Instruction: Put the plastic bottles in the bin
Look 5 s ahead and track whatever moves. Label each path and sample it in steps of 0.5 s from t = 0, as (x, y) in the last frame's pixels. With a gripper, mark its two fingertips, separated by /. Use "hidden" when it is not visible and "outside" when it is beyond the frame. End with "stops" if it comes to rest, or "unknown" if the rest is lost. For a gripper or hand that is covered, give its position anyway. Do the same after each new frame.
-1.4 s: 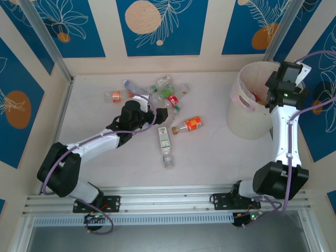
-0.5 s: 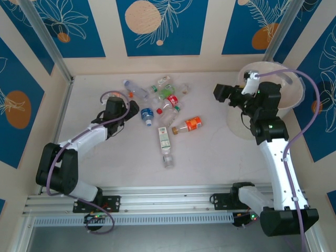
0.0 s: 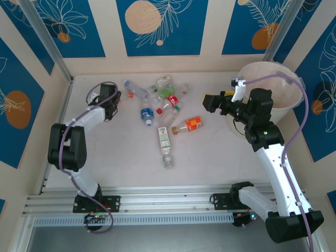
clear bottle with orange cap: (118, 97) (117, 97) (117, 97) (117, 97) (115, 99) (128, 101) (155, 105) (166, 109) (171, 110) (184, 106) (209, 95)
robot's left gripper: (108, 110)/(113, 93) (109, 102)/(108, 85) (107, 107)/(106, 92) (107, 102)/(108, 94) (103, 103)/(106, 95) (112, 92)/(119, 86) (152, 92)/(158, 91) (166, 94)/(172, 94) (168, 97)/(175, 96) (157, 97)/(170, 95) (138, 100)/(151, 94)
robot's right gripper: (207, 93)/(225, 92) (212, 94)/(230, 93) (215, 96)/(234, 96) (216, 99)/(235, 99) (219, 97)/(238, 100) (203, 101)/(219, 102) (178, 109)/(190, 109) (165, 112)/(176, 110) (164, 112)/(170, 112) (177, 109)/(184, 109) (203, 99)/(212, 99)

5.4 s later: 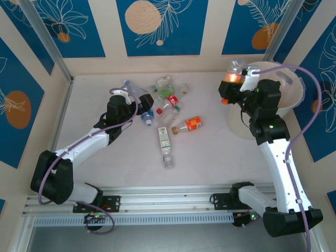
clear bottle with orange cap: (232, 81) (267, 73) (274, 76) (262, 87) (254, 93) stops
tall clear bottle with white label: (165, 146) (165, 146) (165, 146) (165, 146) (165, 146) (165, 146) (165, 146) (165, 146) (168, 144) (178, 124) (212, 87)
robot's left gripper: (136, 100)/(150, 95) (135, 102)/(149, 96) (132, 104)/(146, 98) (129, 105)/(143, 98) (130, 107)/(144, 100) (130, 113)/(144, 106) (125, 115)/(139, 106) (125, 116)/(139, 106) (125, 117)/(139, 108) (125, 118)/(139, 108) (127, 119)/(141, 109)
robot's right gripper: (227, 80)/(237, 81) (266, 71)/(276, 75) (276, 75)/(285, 81) (271, 68)/(282, 85) (269, 68)/(282, 84) (214, 79)/(232, 85) (169, 116)/(187, 117) (158, 130)/(174, 128) (159, 133)/(169, 130) (168, 106)/(178, 103) (211, 70)/(223, 70)

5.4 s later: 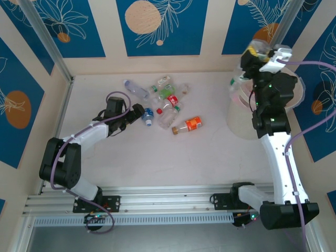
tall clear bottle with white label: (249, 63) (264, 67) (269, 79) (267, 93) (265, 104) (264, 108) stops
robot's right gripper: (256, 48)/(269, 51) (283, 49)/(296, 54) (271, 68)/(284, 71) (263, 85)/(276, 89) (251, 82)/(268, 87) (229, 77)/(246, 80) (200, 81)/(217, 81) (181, 99)/(198, 102) (190, 116)/(205, 128) (191, 120)/(201, 133) (193, 116)/(200, 126)

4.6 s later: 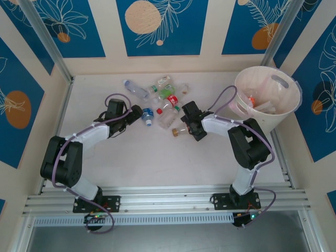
orange-label bottle with brown cap: (188, 128) (188, 126) (185, 123) (184, 113) (195, 100) (216, 86) (252, 77) (277, 84) (274, 101) hidden hidden
robot's left gripper: (126, 120)/(139, 110) (126, 121)/(139, 111) (127, 121)/(140, 111) (128, 123)/(141, 113) (135, 122)/(147, 112) (135, 120)/(148, 112) (132, 121)/(145, 112) (128, 120)/(142, 112) (132, 115)/(147, 109) (133, 117)/(149, 111) (138, 115)/(154, 111)
robot's right gripper: (191, 119)/(201, 132) (192, 116)/(199, 125) (187, 113)/(195, 119) (187, 102)/(196, 106) (192, 88)/(203, 90) (216, 74)/(228, 76) (256, 64)/(270, 69) (289, 70)/(303, 76) (288, 83)/(304, 91) (286, 81)/(308, 95) (255, 74)/(275, 85)

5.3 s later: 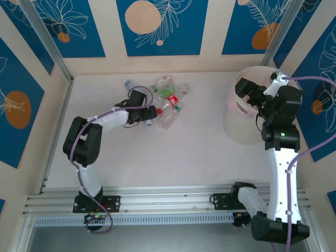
blue-label bottle with white cap: (147, 112) (146, 111) (146, 112) (150, 112) (161, 111) (171, 111) (181, 108) (189, 103) (214, 93) (249, 80) (273, 80)
robot's left gripper: (137, 116)/(153, 112) (141, 115)/(155, 111) (144, 113)/(151, 111) (147, 110)/(153, 109) (170, 108)/(174, 110) (177, 111)/(180, 114) (178, 109)/(182, 113) (173, 108)/(182, 114) (158, 104)/(172, 110) (152, 105)/(167, 109) (150, 104)/(166, 108)
robot's right gripper: (247, 79)/(266, 88) (245, 80)/(264, 90) (233, 84)/(251, 90) (216, 86)/(234, 90) (194, 89)/(209, 92) (176, 93)/(190, 95) (180, 93)/(189, 94) (190, 89)/(199, 90) (220, 80)/(232, 82) (253, 70)/(269, 74) (295, 72)/(310, 80)

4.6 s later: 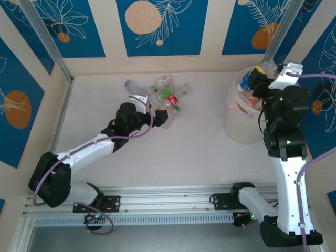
blue-label bottle with white cap: (257, 77) (277, 81) (280, 80) (261, 95) (256, 101) (256, 101) hidden hidden hidden hidden (256, 101)
clear square bottle with green cap: (169, 118) (169, 118) (169, 118) (169, 118) (169, 118) (169, 118) (170, 118) (171, 118) (170, 117) (169, 119) (182, 114)
robot's left gripper: (151, 104)/(167, 108) (150, 104)/(166, 108) (151, 106)/(167, 110) (150, 109)/(166, 112) (152, 110)/(169, 112) (153, 116)/(170, 118) (159, 120)/(173, 125) (155, 118)/(171, 124) (161, 114)/(172, 121) (162, 120)/(170, 124) (178, 118)/(183, 123)
robot's right gripper: (264, 68)/(280, 73) (301, 75)/(315, 85) (293, 72)/(301, 82) (286, 73)/(297, 90) (285, 72)/(299, 90) (245, 67)/(262, 78) (216, 83)/(234, 89) (213, 90)/(230, 95) (215, 96)/(233, 101) (213, 95)/(230, 101) (201, 98)/(213, 108)

